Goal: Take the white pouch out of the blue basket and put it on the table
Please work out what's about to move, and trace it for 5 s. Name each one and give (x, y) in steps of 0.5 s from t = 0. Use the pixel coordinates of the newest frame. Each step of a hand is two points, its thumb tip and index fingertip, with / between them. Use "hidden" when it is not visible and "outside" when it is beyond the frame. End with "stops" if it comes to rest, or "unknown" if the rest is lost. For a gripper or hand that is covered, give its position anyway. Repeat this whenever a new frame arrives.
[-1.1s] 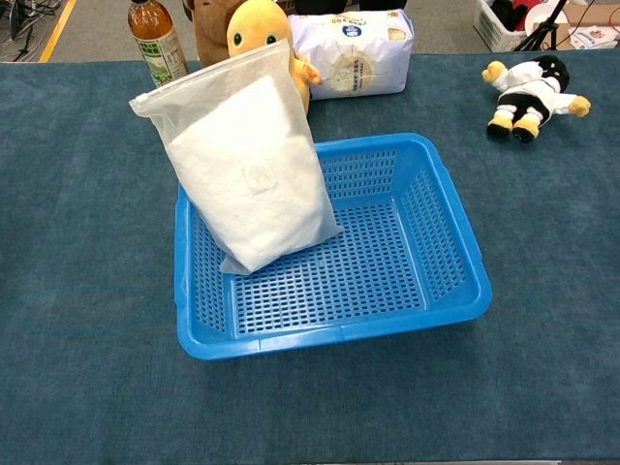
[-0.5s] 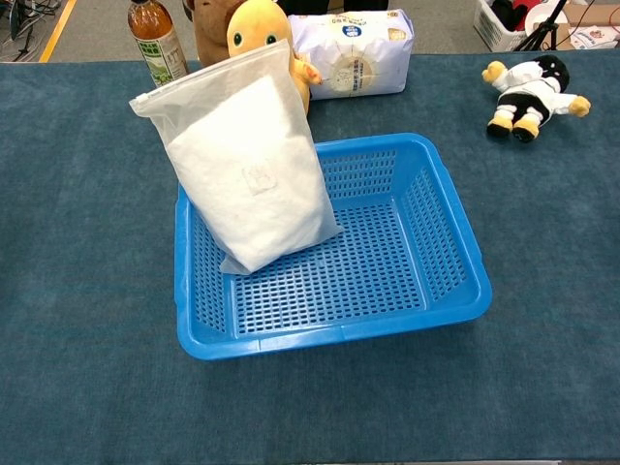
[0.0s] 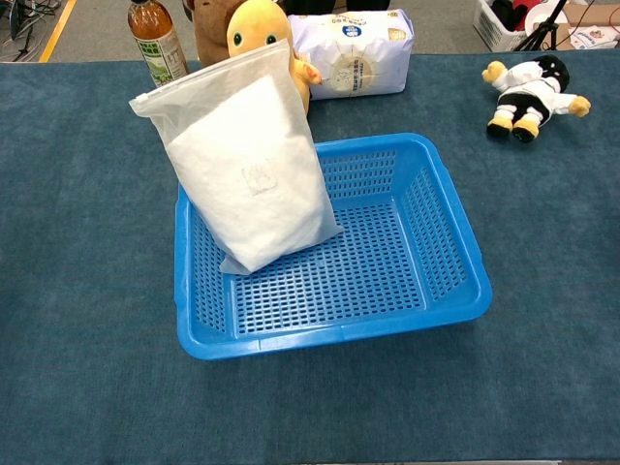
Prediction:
white robot hand: outside (23, 186)/(31, 84) (62, 171)/(74, 71) (115, 157)/(134, 60) (155, 159)/(179, 66) (174, 152)/(195, 62) (187, 147)/(202, 67) (188, 133)/(198, 63) (190, 123)/(193, 69) (198, 115)/(186, 82) (199, 130)/(182, 94)

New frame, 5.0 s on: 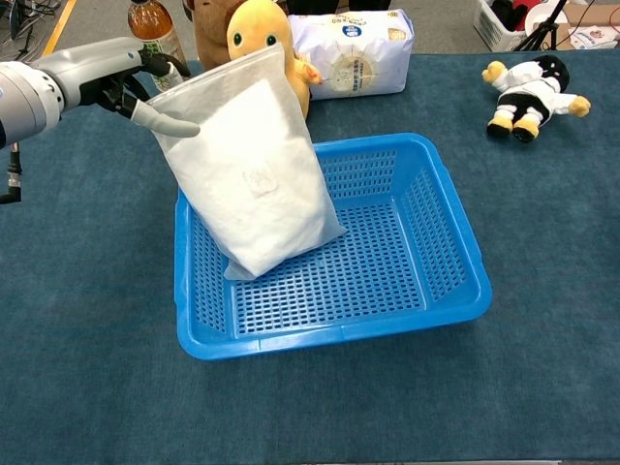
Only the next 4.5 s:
white pouch: (245, 165) (238, 165) (230, 147) (219, 121) (166, 86) (56, 58) (15, 134) (22, 177) (38, 257) (64, 314)
blue plastic basket: (325, 244) (325, 244) (314, 239) (305, 233) stops
white robot hand: (199, 130)/(182, 94) (185, 148)/(182, 100) (181, 117)/(180, 97) (168, 90)/(165, 75) (152, 63)/(148, 46) outside outside outside outside outside

